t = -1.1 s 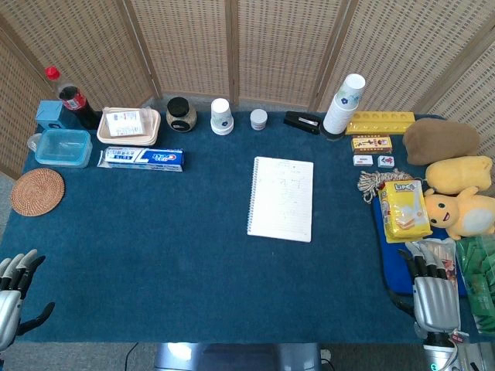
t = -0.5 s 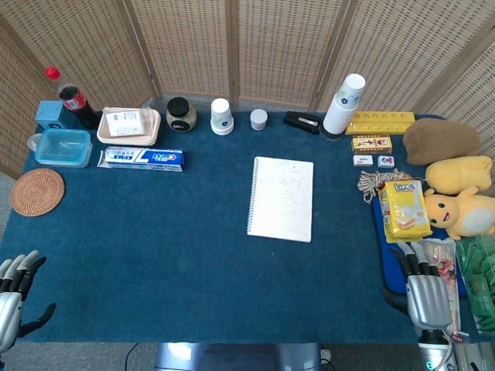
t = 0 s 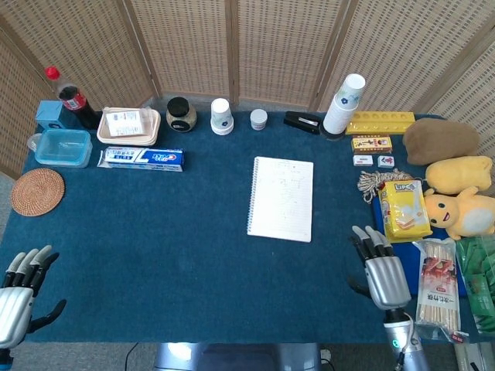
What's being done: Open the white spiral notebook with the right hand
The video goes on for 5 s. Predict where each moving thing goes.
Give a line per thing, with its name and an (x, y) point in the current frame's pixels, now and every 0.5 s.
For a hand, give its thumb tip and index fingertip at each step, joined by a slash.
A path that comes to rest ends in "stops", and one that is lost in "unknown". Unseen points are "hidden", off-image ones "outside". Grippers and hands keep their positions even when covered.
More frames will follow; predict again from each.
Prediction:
white spiral notebook: (281, 199) (281, 199) (281, 199) (281, 198) (282, 197) (282, 195) (281, 191) (279, 188) (273, 185) (257, 189) (253, 192)
left robot hand: (64, 301)/(58, 254) (71, 298)/(67, 251) (73, 296)/(69, 249) (70, 295)/(66, 249) (71, 296)/(66, 249) (69, 297)/(64, 251) (67, 300)/(62, 252) (66, 302)/(61, 254) (65, 303)/(59, 256) (62, 305)/(55, 258) (59, 306)/(52, 259)
right robot hand: (348, 280)/(350, 238) (313, 261)/(310, 218) (299, 251)/(292, 212) (302, 245)/(295, 206) (306, 240)/(299, 202) (309, 233)/(304, 196) (305, 225)/(303, 188) (290, 223)/(287, 179) (263, 220)/(256, 173) (241, 221)/(230, 172) (261, 225)/(252, 177)

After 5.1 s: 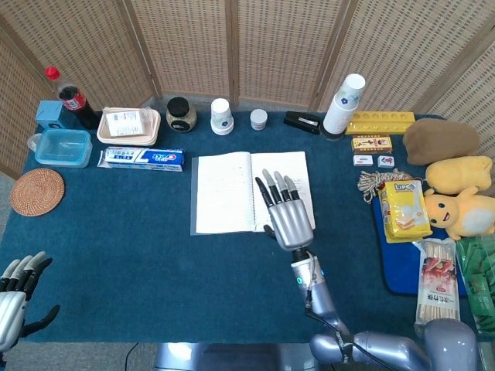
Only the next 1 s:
left robot hand: (58, 306)/(51, 260) (55, 310)/(49, 263) (47, 318)/(40, 271)
right robot hand: (265, 226)/(257, 178) (318, 254)/(316, 206) (370, 285)/(377, 237)

